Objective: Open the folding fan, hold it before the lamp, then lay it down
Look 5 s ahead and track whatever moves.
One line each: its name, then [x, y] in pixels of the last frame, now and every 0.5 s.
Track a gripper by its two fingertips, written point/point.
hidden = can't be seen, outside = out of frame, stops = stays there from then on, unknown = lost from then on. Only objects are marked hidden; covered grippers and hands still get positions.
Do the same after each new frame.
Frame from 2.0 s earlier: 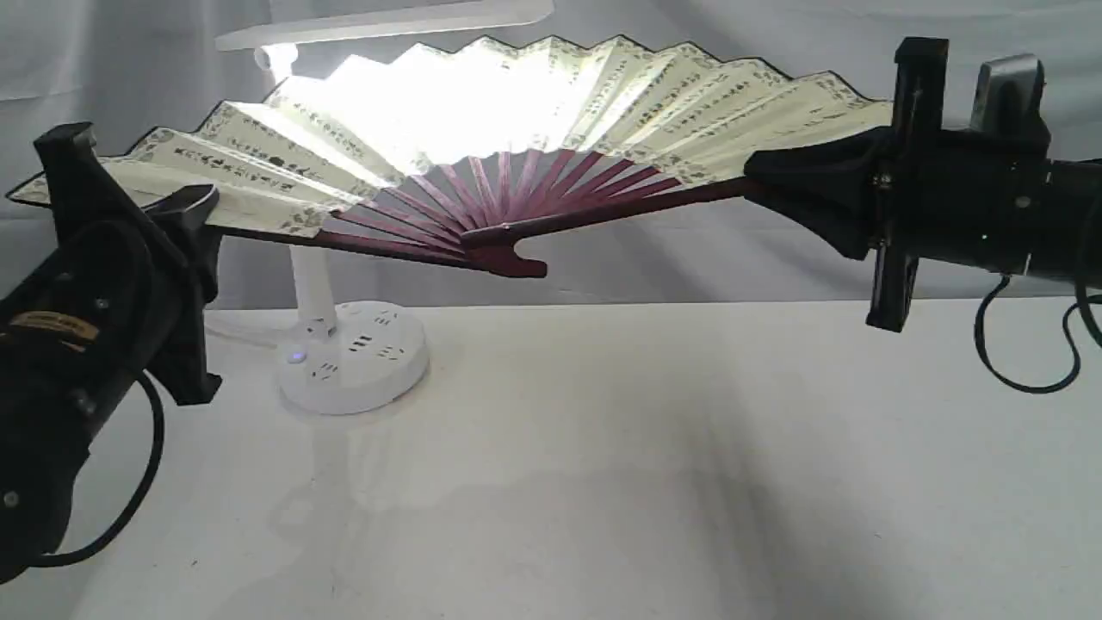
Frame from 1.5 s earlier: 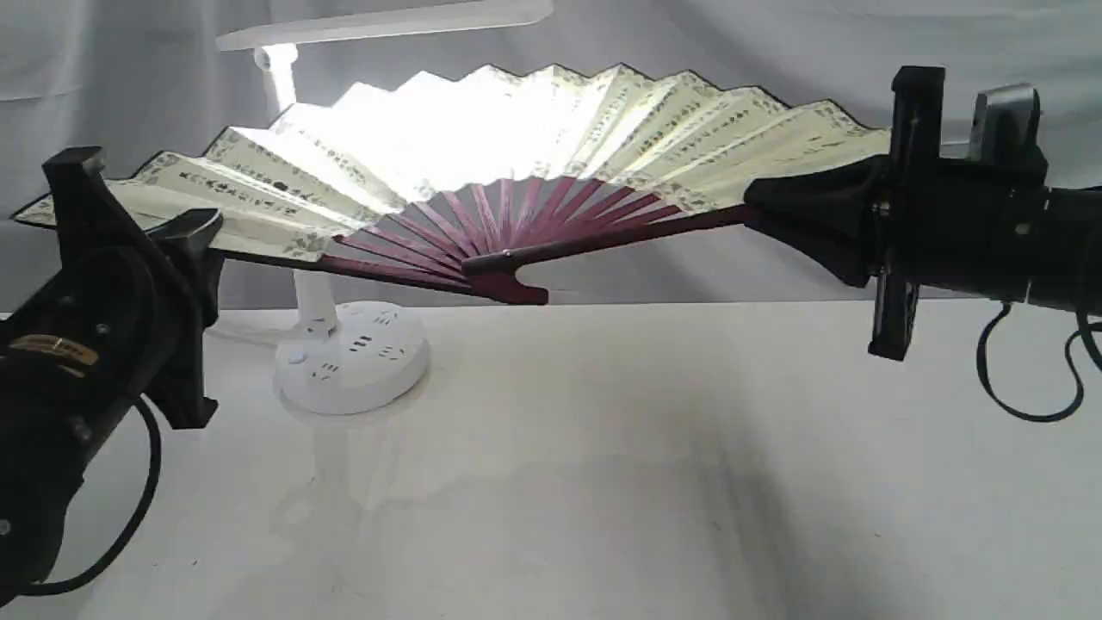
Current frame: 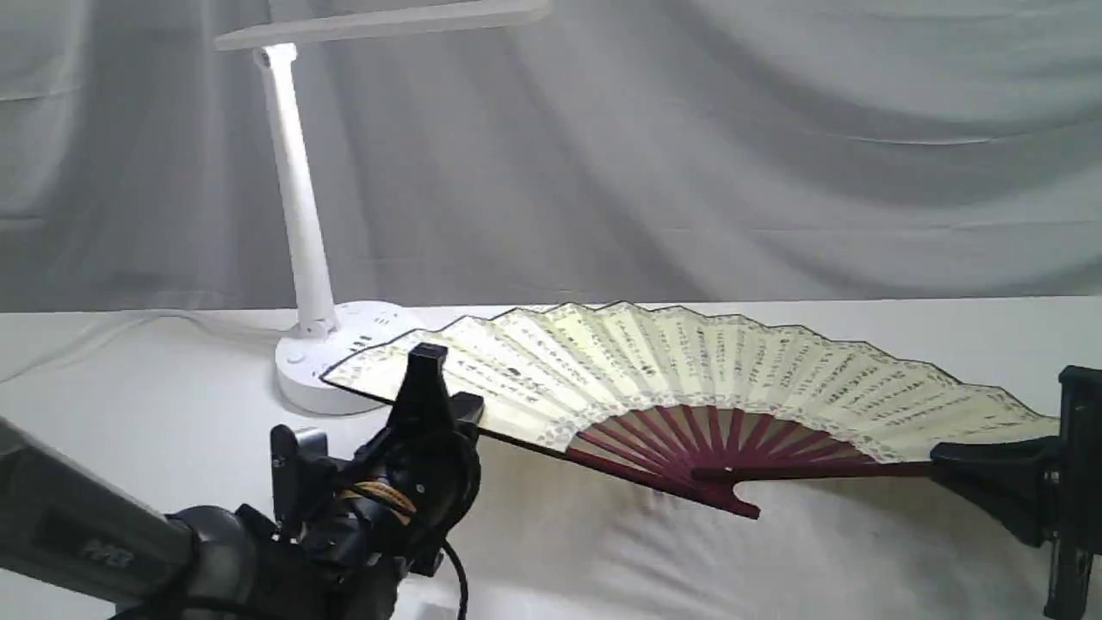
cream folding fan with dark red ribs: [697, 401] [719, 418] [740, 436] [758, 449] stops
robot's left gripper: [468, 405]/[468, 403] [419, 418]/[419, 378] [431, 436]/[443, 383] [468, 443]/[511, 402] [378, 515]/[407, 509] [183, 519]/[183, 519] [46, 535]/[46, 535] [37, 506]/[37, 506] outside outside outside
robot's right gripper: [939, 458]/[939, 468] [960, 479]/[964, 505] [954, 479]/[967, 548] [1028, 522]/[1081, 589] [993, 511]/[1066, 540] [1021, 559]/[1059, 559] outside [1080, 540]/[1080, 540] outside outside outside

